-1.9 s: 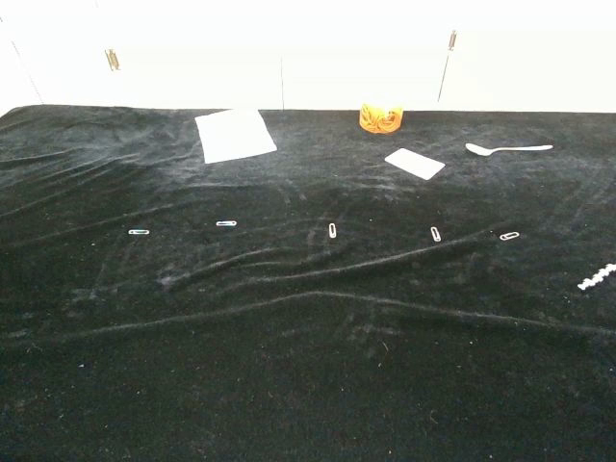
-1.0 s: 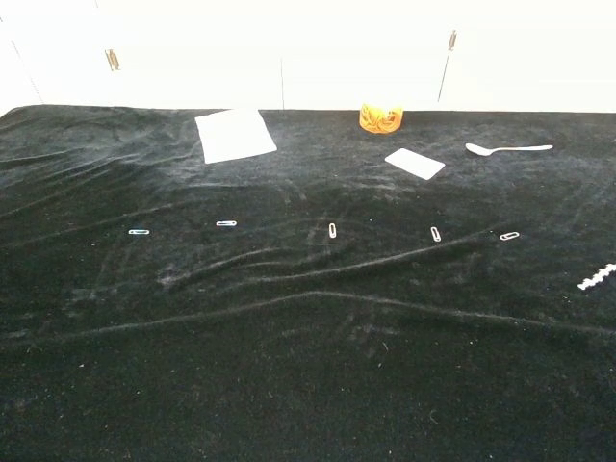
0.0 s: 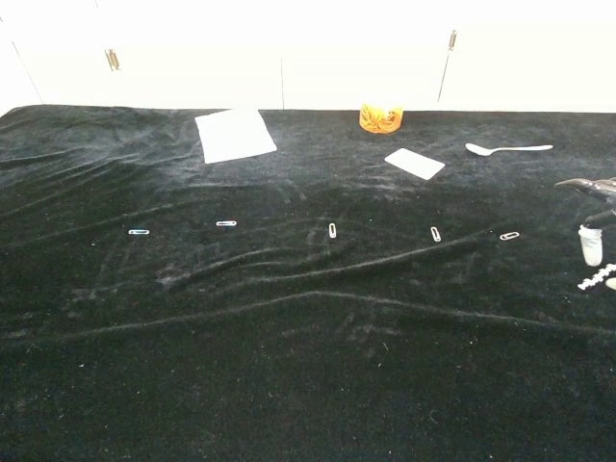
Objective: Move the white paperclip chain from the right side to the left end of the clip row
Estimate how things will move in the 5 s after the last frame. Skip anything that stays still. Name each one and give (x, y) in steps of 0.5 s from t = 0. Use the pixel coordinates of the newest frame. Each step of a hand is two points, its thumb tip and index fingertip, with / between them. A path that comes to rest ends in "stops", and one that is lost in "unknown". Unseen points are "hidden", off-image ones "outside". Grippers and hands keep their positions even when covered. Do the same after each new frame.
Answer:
white chain of magnetic pins: (601, 275) (601, 275) (600, 275) (597, 264) (588, 249) (580, 236) (531, 212) (436, 223) (395, 232) (330, 254) (259, 279)
pink paperclip: (435, 234) (435, 234) (435, 234) (435, 234) (435, 234) (435, 234) (435, 234) (427, 235) (386, 240) (326, 260) (267, 284)
right robot hand: (606, 282)/(595, 265) (594, 291)/(582, 275) (587, 291)/(577, 280) (585, 272)/(582, 260) (587, 251)/(583, 238) (581, 238)/(577, 225) (532, 214)/(528, 202) (436, 224)/(432, 212) (397, 233)/(391, 220) (330, 256)/(323, 244) (250, 279)/(246, 271)

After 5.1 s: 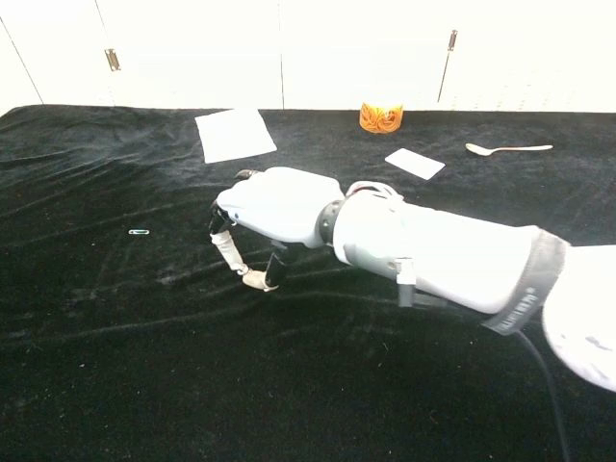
white chain of magnetic pins: (253, 278) (243, 285) stops
right robot hand: (243, 278)/(240, 270) (234, 277)/(180, 222) (336, 202)/(269, 115) outside outside outside outside outside outside outside outside
left robot hand: outside outside outside outside (108, 298)/(115, 262) (200, 289)/(203, 269) (221, 287)/(223, 271) (224, 289)/(227, 277) (222, 294)/(225, 282) (222, 296)/(221, 287) (220, 294)/(219, 285)

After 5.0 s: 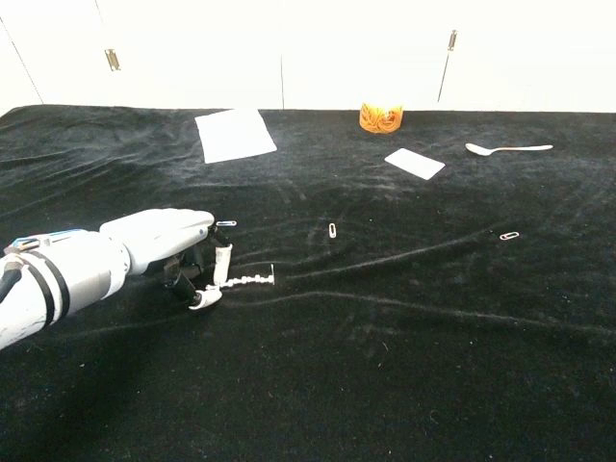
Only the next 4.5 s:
white chain of magnetic pins: (240, 282) (231, 270) (219, 255) (191, 230) (153, 209) (138, 210) (126, 210) (121, 201) (56, 213) (64, 258)
pink paperclip: (272, 274) (265, 267) (251, 259) (218, 239) (173, 219) (155, 221) (145, 222) (140, 214) (80, 226) (82, 262)
teal paperclip: (139, 232) (139, 232) (139, 232) (139, 232) (139, 232) (139, 232) (136, 230) (134, 221) (72, 235) (80, 265)
left robot hand: (220, 294)/(219, 285) (212, 278)/(210, 269) (201, 258)/(198, 249) (176, 228)/(172, 221) (142, 202)/(136, 195) (128, 200)/(122, 194) (118, 200)/(113, 195) (113, 192)/(107, 187) (45, 204)/(38, 198) (30, 239)/(35, 144)

